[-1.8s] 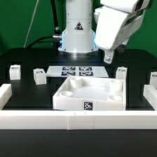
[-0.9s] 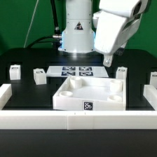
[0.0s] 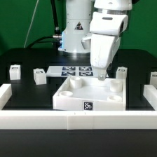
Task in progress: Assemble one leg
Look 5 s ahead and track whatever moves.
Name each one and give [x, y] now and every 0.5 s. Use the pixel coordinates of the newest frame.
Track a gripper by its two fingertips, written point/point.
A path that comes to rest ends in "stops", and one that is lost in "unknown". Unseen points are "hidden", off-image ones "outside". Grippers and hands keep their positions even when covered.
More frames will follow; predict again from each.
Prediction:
white square tabletop: [92, 93] [92, 93] [91, 94] [90, 94] [92, 95] [97, 96] [106, 98] [117, 101] [121, 101] stops
gripper: [103, 79]/[107, 70] [103, 90]/[107, 82] [104, 90]/[107, 84] [106, 87]/[106, 86] [105, 87]/[106, 86] [104, 88]/[104, 87] [106, 88]/[105, 88] [120, 91]/[120, 90] [122, 92]/[121, 90] [123, 96]/[119, 86] [124, 92]/[119, 83]

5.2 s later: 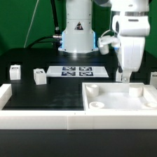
gripper: [126, 80]/[122, 72] [125, 72]/[125, 66] [124, 71]/[140, 66] [136, 70]/outside [139, 69]/outside [140, 68]/outside [140, 66]/outside [141, 71]/outside [145, 77]/outside [145, 76]/outside [150, 77]/outside

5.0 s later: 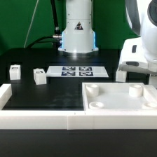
white table leg with tags: [155, 80] [151, 70] [150, 62] [148, 60] [146, 57] [145, 55] [147, 53] [152, 58] [151, 67] [151, 74] [151, 84]
gripper: [150, 77]/outside [148, 71]/outside [146, 58]/[156, 59] [140, 58]/[151, 58] [128, 45]/[139, 44] [137, 50]/[150, 48] [139, 48]/[152, 47] [145, 54]/outside [141, 63]/[154, 62] [141, 66]/[154, 65] [142, 77]/[155, 76]

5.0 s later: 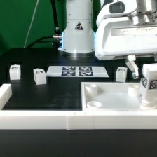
white table leg with tags: [151, 84] [151, 88] [151, 90] stops
gripper: [142, 77]/[155, 76] [143, 82]/[156, 80] [143, 86]/[156, 84] [134, 87]/outside [135, 79]/outside [133, 76]/outside [133, 80]/outside [139, 80]/outside [145, 79]/outside [148, 78]/outside [151, 77]/outside

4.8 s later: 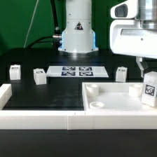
gripper: [150, 78]/outside [152, 77]/outside [146, 75]/outside [136, 77]/outside [139, 81]/outside [145, 81]/outside [146, 80]/outside [145, 80]/outside [147, 79]/[156, 83] [148, 78]/[155, 84] [144, 76]/outside

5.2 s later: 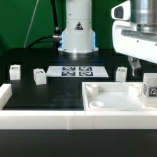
gripper: [141, 77]/outside [138, 79]/outside [136, 82]/outside [145, 82]/outside [145, 82]/outside [147, 81]/outside [151, 81]/outside [154, 81]/[155, 86] [147, 79]/outside [141, 81]/outside [136, 82]/outside

